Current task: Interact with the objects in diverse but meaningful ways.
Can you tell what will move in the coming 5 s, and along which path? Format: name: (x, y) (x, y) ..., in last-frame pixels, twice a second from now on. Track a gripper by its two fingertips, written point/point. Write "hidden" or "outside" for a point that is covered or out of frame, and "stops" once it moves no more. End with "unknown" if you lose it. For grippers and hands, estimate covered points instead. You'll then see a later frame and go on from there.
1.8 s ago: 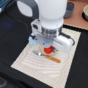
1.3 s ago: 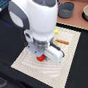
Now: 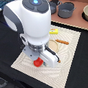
gripper: (37, 55)/(41, 58) (40, 49)/(45, 50) (43, 44)/(47, 42) (44, 39)/(47, 36) (42, 32)/(45, 30) (38, 30)/(41, 27) (39, 30)/(40, 27) (37, 32)/(39, 29) (35, 34)/(36, 31) (34, 36)/(36, 33) (34, 38)/(35, 35)

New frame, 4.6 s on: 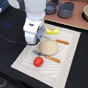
light blue milk carton: (34, 39) hidden hidden (27, 42) (18, 48) (13, 53) (14, 54) stops
gripper: (34, 36)/(36, 33) (34, 38)/(35, 35) (33, 39)/(35, 36) (26, 41)/(29, 37) (16, 47)/(19, 44) (11, 53)/(15, 49) (11, 53)/(15, 49) (15, 44)/(19, 41) (27, 33)/(29, 30) (35, 25)/(37, 22) (41, 20)/(42, 17)

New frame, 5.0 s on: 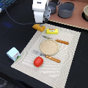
toy bread loaf: (39, 27) (39, 27) (39, 27) (39, 27) (39, 27) (40, 26) (42, 25) (42, 26) (36, 33) (33, 39) (33, 40)
gripper: (41, 20)/(42, 17) (41, 20)/(42, 18) (40, 24)/(41, 22) (40, 26)/(42, 24) (40, 26)/(42, 24) (40, 27)/(42, 25) (44, 24)/(46, 21) (41, 26)/(44, 23) (34, 34)/(37, 31) (32, 38)/(35, 35) (33, 38)/(36, 36)

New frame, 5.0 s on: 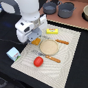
yellow butter box: (52, 31) (52, 31) (52, 31) (52, 31) (52, 31) (52, 31) (52, 29) (52, 28) (47, 23) (41, 21) (37, 22)
gripper: (33, 38)/(36, 36) (40, 37)/(43, 34) (47, 34)/(49, 32) (51, 31)/(51, 28) (51, 31)/(51, 28) (50, 31)/(51, 28) (51, 30)/(51, 27) (52, 28)/(52, 26) (46, 22)/(46, 19) (39, 19)/(38, 17) (35, 21)/(35, 19)

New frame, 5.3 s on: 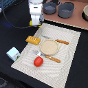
toy bread loaf: (33, 40) (33, 40) (33, 40) (33, 40) (33, 40) (33, 40) (33, 40) (33, 40) (33, 40) (35, 39) (40, 36)
yellow butter box: (35, 24) (36, 27) (36, 27) (36, 27) (36, 27) (36, 27) hidden (36, 27) (36, 27) (36, 27) hidden
gripper: (34, 23)/(34, 20) (35, 22)/(35, 20) (37, 15)/(37, 13) (34, 14)/(36, 11) (30, 22)/(32, 19) (33, 28)/(35, 25) (34, 35)/(36, 32) (34, 39)/(35, 36) (34, 40)/(35, 37) (35, 39)/(36, 36) (41, 35)/(42, 32)

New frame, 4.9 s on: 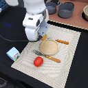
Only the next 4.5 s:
toy bread loaf: (39, 36) (46, 36) (50, 41) (50, 43) (50, 46) (50, 48) (50, 48) (50, 48) (50, 48) hidden
gripper: (39, 36)/(41, 33) (45, 36)/(47, 32) (50, 41)/(52, 38) (51, 47)/(53, 44) (50, 47)/(52, 44) (50, 46)/(51, 43) (48, 44)/(50, 41) (44, 46)/(48, 44) (39, 50)/(44, 49) (33, 54)/(39, 54)

